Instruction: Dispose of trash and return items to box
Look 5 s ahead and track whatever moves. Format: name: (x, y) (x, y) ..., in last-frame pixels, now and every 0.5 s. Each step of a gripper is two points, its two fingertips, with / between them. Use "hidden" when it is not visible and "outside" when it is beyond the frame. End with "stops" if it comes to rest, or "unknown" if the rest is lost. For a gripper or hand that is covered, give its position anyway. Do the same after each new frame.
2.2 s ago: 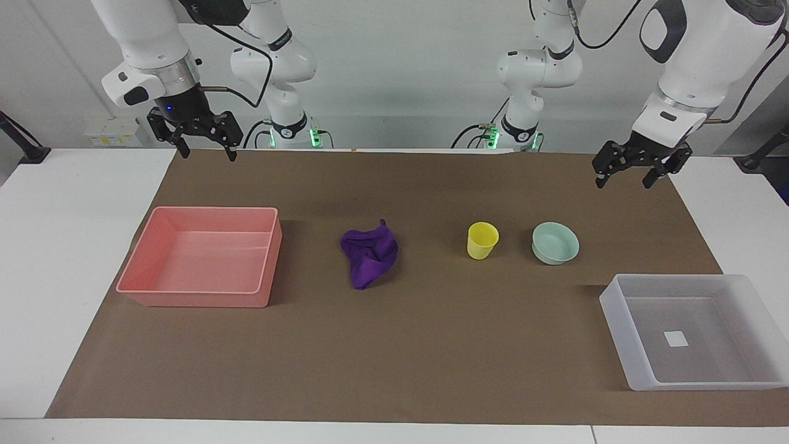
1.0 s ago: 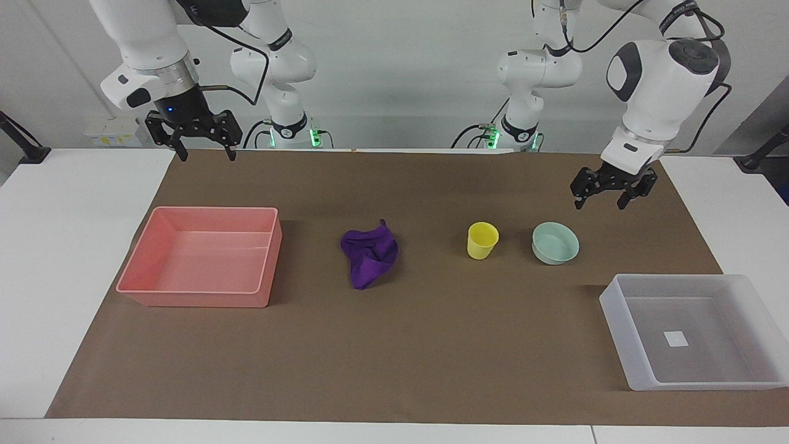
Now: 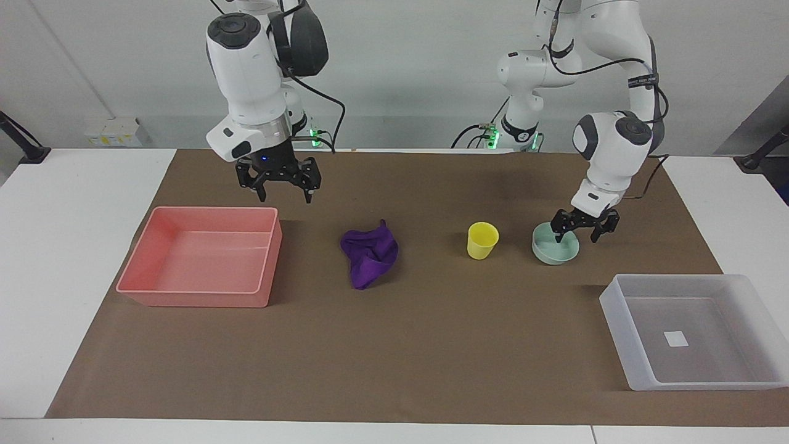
purple cloth: (369, 254) (369, 254) (369, 255) (369, 255) (369, 255) (368, 256) (367, 258) (366, 254) (360, 240) (326, 211) (288, 192)
mint green bowl: (555, 243) (555, 243) (564, 242) (574, 241) (619, 258) (660, 292) (696, 327) (688, 331) stops
robot's left gripper: (559, 242)/(591, 242) (559, 243)/(589, 242) (571, 245)/(576, 245) (596, 244)/(597, 244) (645, 260)/(646, 260) (696, 295)/(698, 295) (718, 327)/(719, 327) (706, 330)/(707, 330) (698, 332)/(721, 328) (691, 319)/(731, 318) (611, 267)/(653, 271)
robot's right gripper: (266, 199)/(308, 200) (314, 218)/(353, 218) (350, 242)/(385, 240) (352, 251)/(386, 249) (355, 251)/(387, 249) (356, 252)/(384, 249) (368, 253)/(373, 252) (366, 245)/(367, 245) (353, 223)/(354, 223) (326, 188)/(327, 189) (281, 168)/(282, 168)

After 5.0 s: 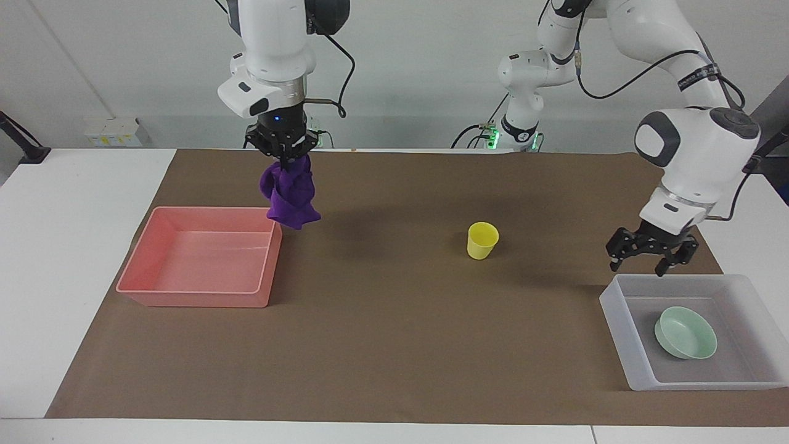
purple cloth: (290, 192) (217, 191) (188, 211) (193, 241) (208, 261) (215, 263) stops
yellow cup: (482, 241) (482, 241) (482, 241) (483, 241) (501, 246) (547, 256) (620, 271) (689, 288) (710, 311) (703, 319) (693, 321)
robot's left gripper: (613, 268)/(654, 272) (536, 243)/(573, 247) (488, 237)/(522, 242) (491, 245)/(509, 247) (498, 247)/(499, 247) (562, 258)/(564, 258) (637, 273)/(638, 273) (709, 283)/(711, 283) (724, 313)/(726, 313) (716, 318)/(717, 317) (705, 320)/(706, 319)
robot's right gripper: (281, 168)/(282, 168) (207, 164)/(208, 164) (165, 190)/(166, 190) (178, 218)/(178, 218) (206, 246)/(207, 246) (210, 253)/(219, 254) (196, 235)/(232, 240) (214, 213)/(252, 220) (184, 161)/(227, 170) (167, 147)/(209, 153) (173, 148)/(215, 154)

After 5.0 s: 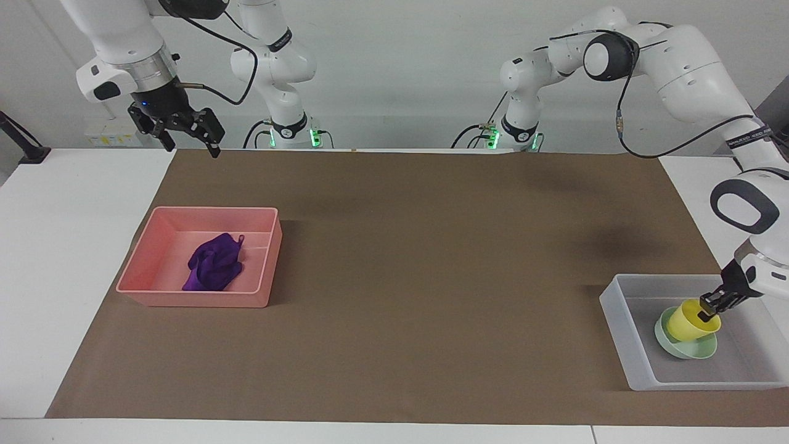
robot's left gripper: (705, 320)/(706, 319) (700, 321)/(715, 317) (699, 315)/(733, 309) (627, 273)/(668, 274) (571, 232)/(612, 237) (565, 203)/(608, 207) (577, 194)/(622, 198) (584, 194)/(628, 196) (588, 193)/(632, 196) (593, 190)/(637, 193) unknown

